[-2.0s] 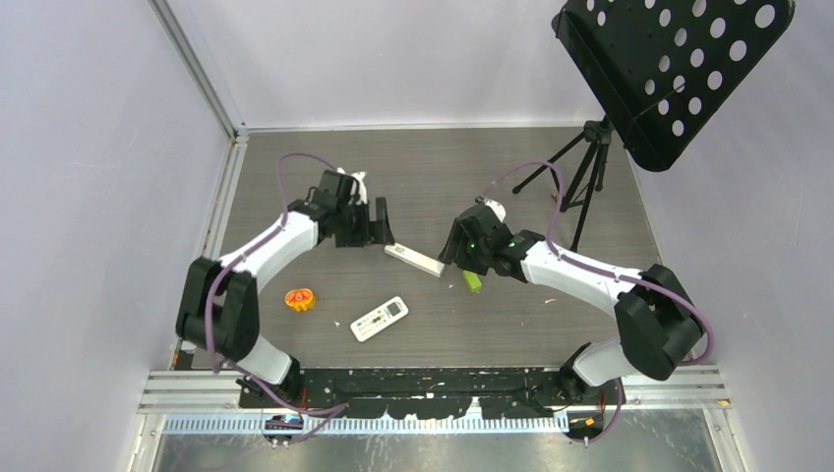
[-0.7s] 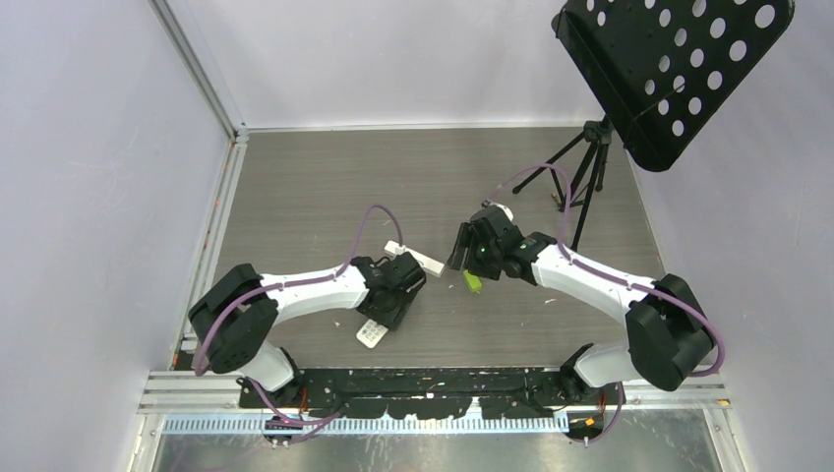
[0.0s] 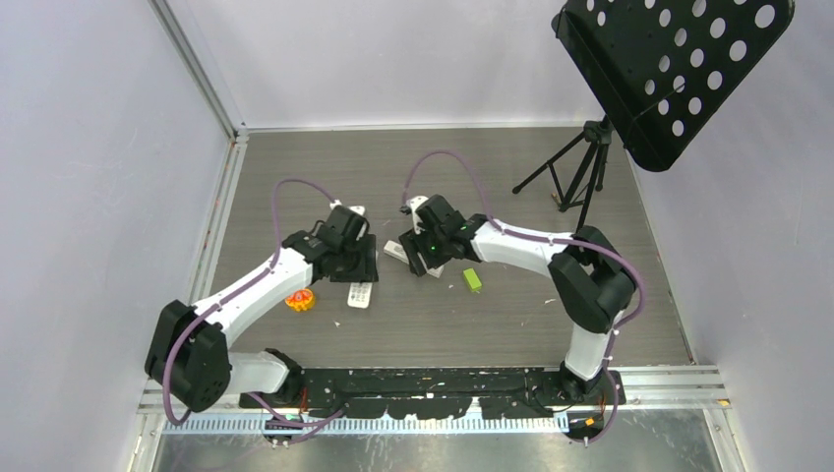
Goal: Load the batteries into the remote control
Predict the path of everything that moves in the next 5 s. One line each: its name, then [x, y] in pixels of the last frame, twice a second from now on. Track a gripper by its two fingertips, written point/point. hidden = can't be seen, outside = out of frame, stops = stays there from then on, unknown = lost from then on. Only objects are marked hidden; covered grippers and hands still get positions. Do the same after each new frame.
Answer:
white remote control with grey back: [362, 279] [361, 265] [367, 257] [380, 235] [394, 199] [404, 190] [403, 207] [399, 231] [393, 253] [388, 265] [385, 273]
slim white bar-shaped remote: [414, 259] [411, 248] [433, 223] [451, 202] stops
robot's left gripper: [356, 278]/[376, 278] [356, 266]/[373, 262] [362, 261]/[379, 256] [377, 238]/[391, 233] [398, 198]/[407, 193] [410, 194]/[412, 190] [404, 204]/[413, 196] [394, 227]/[402, 223] [395, 237]/[399, 235] [379, 266]/[384, 264] [378, 263]/[383, 261]
robot's right gripper: [413, 270]/[432, 258] [416, 259]/[429, 249] [440, 227]/[449, 225] [437, 217]/[464, 215] [412, 226]/[434, 224] [390, 218]/[400, 219] [396, 241]/[408, 233] [408, 260]/[420, 242] [413, 266]/[430, 249] [418, 264]/[426, 270] [404, 270]/[410, 278]

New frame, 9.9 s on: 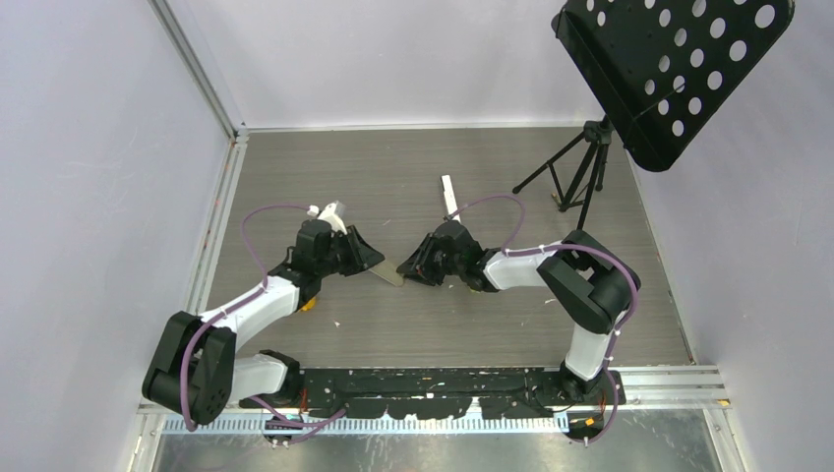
grey battery cover: [394, 276] [392, 275] [392, 272] [391, 269] [390, 265] [395, 264] [399, 264] [402, 265] [405, 264] [406, 273] [407, 275]
robot's right gripper: [399, 270]/[405, 275] [395, 265]/[403, 271] [392, 261]/[401, 269] [393, 257]/[399, 265] [392, 253]/[397, 260] [396, 252]/[400, 258] [403, 254]/[407, 261] [405, 257]/[410, 262] [411, 255]/[415, 261] [424, 253]/[429, 259] [420, 253]/[434, 254]

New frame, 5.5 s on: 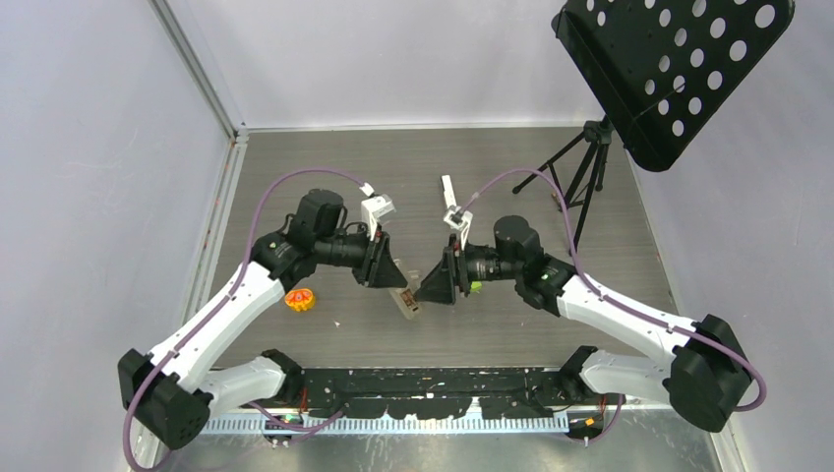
white remote control with grey back: [399, 288] [401, 279] [404, 270] [404, 262] [383, 257] [386, 265] [390, 271] [389, 274] [392, 270] [397, 262] [396, 259]
small dark battery: hidden hidden hidden hidden [509, 256] [509, 256] [509, 256] [509, 256] [501, 256] [435, 247] [406, 253]
robot's left gripper: [403, 276]/[407, 281] [411, 280]/[412, 285] [416, 242]/[420, 247] [413, 238]/[415, 241] [389, 235]/[395, 238] [397, 246]/[403, 249] [399, 249]/[404, 252] [399, 252]/[404, 255] [401, 248]/[406, 249] [401, 237]/[406, 237] [399, 237]/[404, 234]
robot's right gripper: [415, 295]/[421, 284] [408, 310]/[409, 306] [397, 282]/[398, 279] [399, 269]/[403, 264] [463, 222]/[483, 230] [504, 245]/[523, 248] [509, 254]/[526, 253] [504, 252]/[512, 251] [502, 252]/[504, 252] [432, 233]/[434, 233] [406, 246]/[408, 246]

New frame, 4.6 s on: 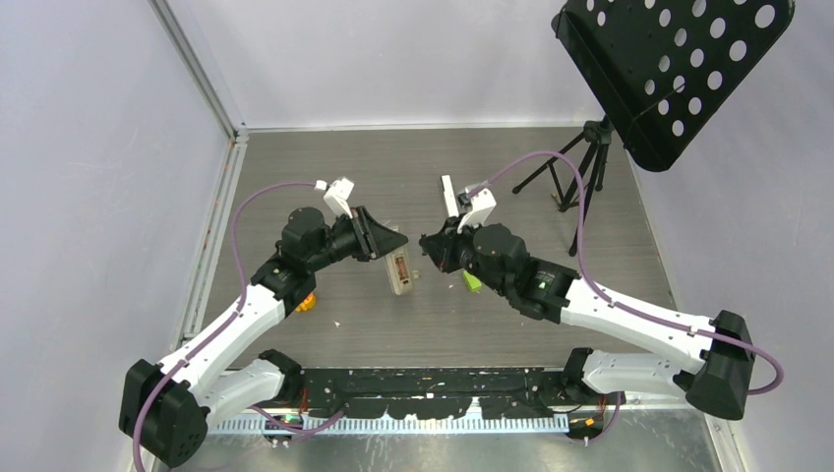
white remote control with grey back: [397, 261] [396, 259] [395, 263] [394, 264] [395, 253] [392, 241] [392, 238] [393, 237] [395, 233] [383, 243] [371, 253]
small dark battery: [424, 245] [406, 255] [403, 269] [400, 270] [402, 258] [400, 243] [401, 241] [401, 240] [404, 237] [392, 247] [379, 257]
robot's left gripper: [401, 237]/[405, 237] [399, 237]/[404, 235] [398, 241]/[403, 238] [398, 243]/[403, 240] [393, 229]/[399, 225] [387, 215]/[391, 211] [387, 214]/[392, 209] [390, 215]/[395, 211] [392, 209]/[395, 204] [376, 221]/[381, 217] [367, 232]/[373, 228]
robot's right gripper: [425, 238]/[427, 238] [405, 247]/[406, 246] [399, 259]/[402, 256] [398, 264]/[414, 255] [420, 241]/[442, 257] [407, 232]/[413, 259] [391, 223]/[392, 251] [395, 223]/[394, 244] [398, 222]/[398, 235] [430, 213]/[450, 226] [519, 213]/[536, 212]

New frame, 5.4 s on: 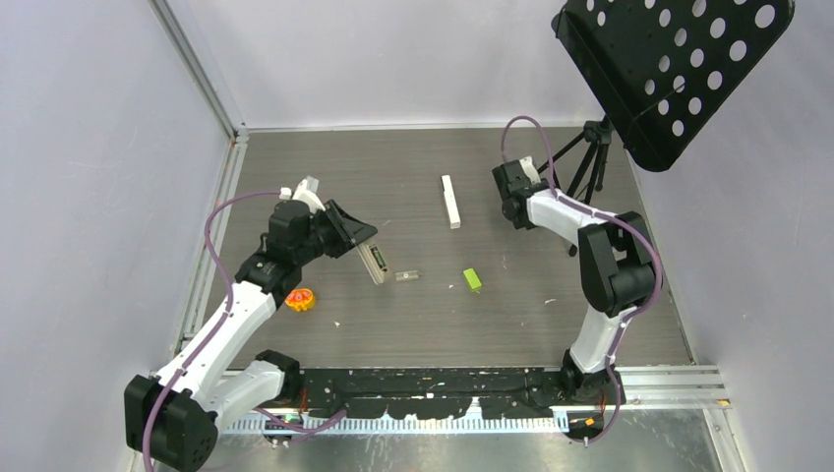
white remote control with grey back: [370, 254] [369, 254] [369, 254] [369, 257] [369, 258] [367, 258] [366, 259] [366, 259] [383, 256] [384, 260] [384, 263]
small dark battery: [378, 258] [377, 258] [377, 258] [377, 262] [377, 262] [375, 263] [374, 265] [373, 265] [387, 264] [387, 269] [387, 274]
robot's left gripper: [368, 232]/[374, 229] [367, 232]/[372, 228] [367, 233]/[372, 230] [367, 236]/[372, 232] [367, 236]/[372, 232] [366, 238]/[372, 234] [364, 238]/[370, 234] [363, 239]/[368, 235] [389, 233]/[392, 233] [395, 240]/[397, 244] [390, 239]/[392, 243]
robot's right gripper: [547, 220]/[559, 216] [545, 209]/[558, 204] [548, 208]/[564, 203] [550, 203]/[566, 198] [549, 201]/[563, 197] [554, 205]/[561, 203] [554, 205]/[557, 205] [530, 221]/[533, 220] [499, 250]/[502, 250] [490, 260]/[510, 258] [488, 251]/[505, 251]

